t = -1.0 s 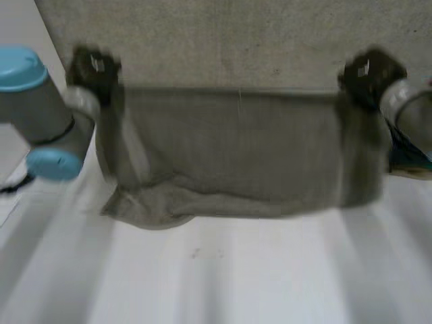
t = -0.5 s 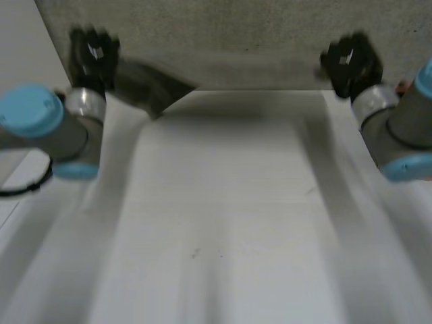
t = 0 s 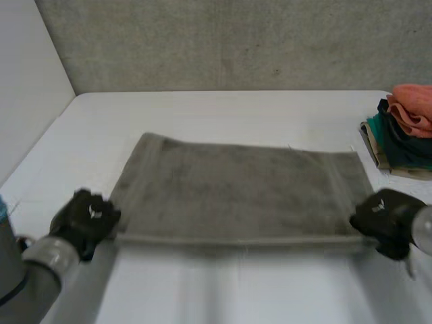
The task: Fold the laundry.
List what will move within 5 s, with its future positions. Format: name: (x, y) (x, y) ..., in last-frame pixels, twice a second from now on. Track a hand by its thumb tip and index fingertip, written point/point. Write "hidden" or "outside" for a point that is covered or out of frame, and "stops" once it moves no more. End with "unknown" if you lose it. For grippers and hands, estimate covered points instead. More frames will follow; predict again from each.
gray towel: (240, 196) (243, 157) (225, 57) (238, 191) (254, 196) (255, 186) (258, 187) (262, 189) (234, 189) (224, 193) (249, 198)
left robot hand: (112, 234)/(119, 217) (112, 110)/(116, 93) (77, 59)/(81, 39) (99, 220)/(106, 202) (135, 160)/(142, 144) (149, 140)/(159, 111) (143, 163)/(154, 116) (134, 167)/(147, 110) (109, 157)/(120, 91) (155, 163)/(170, 98) (170, 170)/(189, 105)
right robot hand: (365, 238)/(352, 221) (356, 125)/(349, 109) (375, 64)/(365, 43) (378, 233)/(363, 216) (358, 181)/(347, 164) (357, 166)/(343, 131) (380, 213)/(361, 164) (380, 194)/(366, 168) (234, 165)/(214, 136) (272, 208)/(252, 156) (317, 202)/(304, 167)

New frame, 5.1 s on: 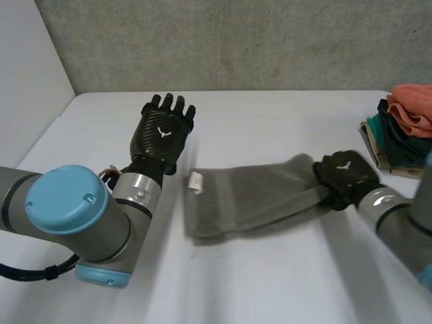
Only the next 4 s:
gray towel: (255, 199) (255, 209) (251, 209) (251, 209) (251, 208) (250, 202) (283, 152) (398, 34) (425, 101)
left robot hand: (171, 171)/(192, 107) (184, 171)/(203, 103) (216, 192)/(232, 126) (220, 219)/(242, 159) (226, 182)/(274, 107) (233, 188)/(285, 109) (231, 186)/(282, 102) (225, 174)/(277, 89) (227, 178)/(278, 93)
right robot hand: (327, 198)/(315, 169) (284, 184)/(265, 145) (283, 206)/(266, 147) (277, 236)/(257, 185) (271, 246)/(244, 190) (262, 224)/(249, 186) (271, 190)/(260, 157) outside outside

